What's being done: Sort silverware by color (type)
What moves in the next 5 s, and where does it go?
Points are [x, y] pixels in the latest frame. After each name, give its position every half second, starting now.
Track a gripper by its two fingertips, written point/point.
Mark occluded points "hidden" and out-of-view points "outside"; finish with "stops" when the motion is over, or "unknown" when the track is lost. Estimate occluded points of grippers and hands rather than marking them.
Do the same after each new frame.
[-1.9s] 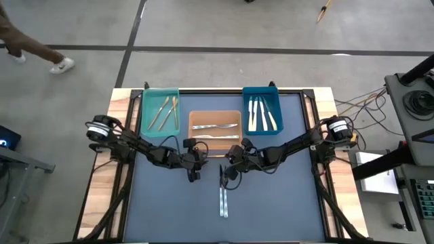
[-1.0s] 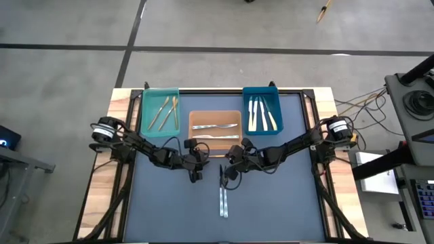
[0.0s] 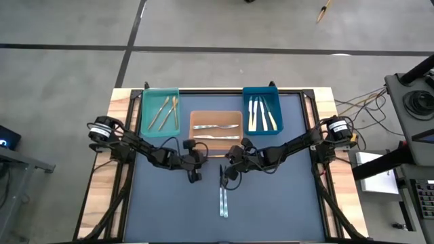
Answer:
robot's right gripper: [225, 156]/[225, 155] [225, 155]/[225, 155] [225, 156]/[225, 155] [225, 156]/[225, 155] [225, 156]/[225, 155] [225, 157]/[225, 156] [221, 162]/[221, 162] [214, 168]/[216, 159] [214, 166]/[215, 157] [212, 162]/[212, 160] [214, 160]/[214, 160]

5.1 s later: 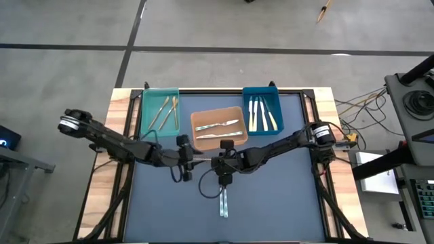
gold knife: [213, 159] [207, 156] [209, 162] [208, 163] [207, 163] [207, 163] [202, 155] [184, 128] [167, 101] [162, 100] [160, 106]
robot's left gripper: [204, 155]/[205, 161] [190, 135]/[191, 145] [185, 139]/[184, 150] [191, 151]/[189, 162] [204, 160]/[201, 171] [205, 165]/[205, 166] [205, 155]/[205, 155] [191, 121]/[191, 121] [168, 98]/[168, 98] [164, 99]/[164, 99] [161, 99]/[161, 99]
robot's right gripper: [215, 160]/[215, 159] [222, 157]/[222, 156] [214, 163]/[213, 162] [207, 165]/[207, 164] [206, 165]/[205, 164] [205, 165]/[205, 165] [206, 167]/[204, 156] [215, 145]/[218, 136] [224, 135]/[228, 126] [231, 132]/[235, 123] [231, 131]/[235, 122]

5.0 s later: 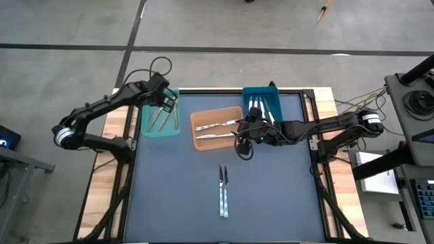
gold knife: [160, 106] [159, 110] [159, 115] stops
robot's left gripper: [161, 99]/[161, 99] [159, 103]/[159, 103] [160, 106]/[160, 106] [162, 106]/[162, 106] [162, 109]/[162, 109] [163, 110]/[163, 110] [163, 109]/[163, 109] [162, 110]/[162, 110] stops

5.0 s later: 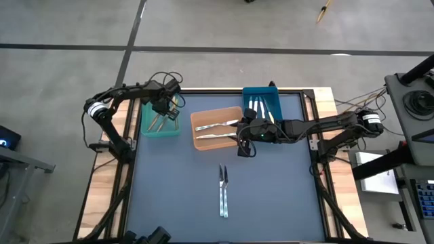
robot's left gripper: [162, 113]/[162, 113] [162, 113]/[162, 113] [162, 114]/[162, 114] [164, 115]/[164, 115] [163, 114]/[165, 115] [159, 105]/[163, 107] [163, 99]/[168, 101] [185, 122]/[188, 127] [189, 134]/[191, 140] [191, 137]/[192, 143] [190, 138]/[191, 143]
robot's right gripper: [228, 136]/[230, 126] [229, 136]/[230, 127] [229, 136]/[230, 127] [229, 136]/[230, 127] [229, 136]/[230, 127] [229, 136]/[230, 126] [229, 136]/[230, 126] [226, 133]/[228, 124] [229, 154]/[232, 146] [219, 167]/[222, 160] [222, 181]/[229, 175]

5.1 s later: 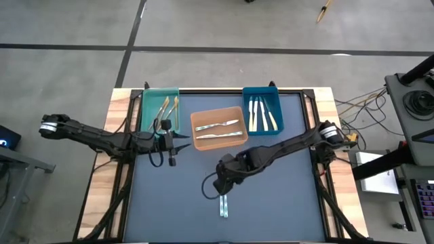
silver knife: [226, 192] [226, 192] [226, 192] [226, 192] [226, 192] [226, 192] [230, 191] [232, 191] [233, 191] [233, 191] [236, 187]
robot's right gripper: [224, 185]/[231, 180] [226, 193]/[234, 190] [227, 196]/[235, 193] [227, 193]/[235, 190] [229, 191]/[237, 188] [225, 189]/[233, 186] [225, 190]/[233, 187] [230, 189]/[238, 185] [232, 190]/[235, 188] [234, 189]/[234, 189] [237, 186]/[238, 186]

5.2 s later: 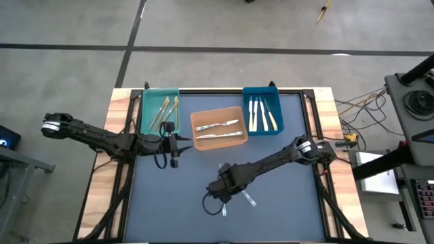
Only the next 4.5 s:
silver knife: [237, 185] [230, 177] [223, 159] [215, 128] [206, 105] [201, 101] [206, 101] [208, 112] [208, 125] [209, 131]
robot's left gripper: [192, 140]/[192, 146] [192, 140]/[192, 146] [190, 137]/[191, 143] [180, 124]/[182, 130] [175, 110]/[178, 115] [175, 106]/[178, 112] [176, 103]/[179, 109] [184, 110]/[186, 116] [199, 120]/[199, 126] [207, 137]/[204, 142]
robot's right gripper: [238, 184]/[238, 184] [230, 177]/[231, 176] [226, 160]/[226, 160] [221, 133]/[221, 132] [203, 107]/[204, 107] [201, 102]/[201, 102] [205, 98]/[205, 98] [210, 108]/[210, 107] [209, 125]/[209, 124] [210, 132]/[210, 132]

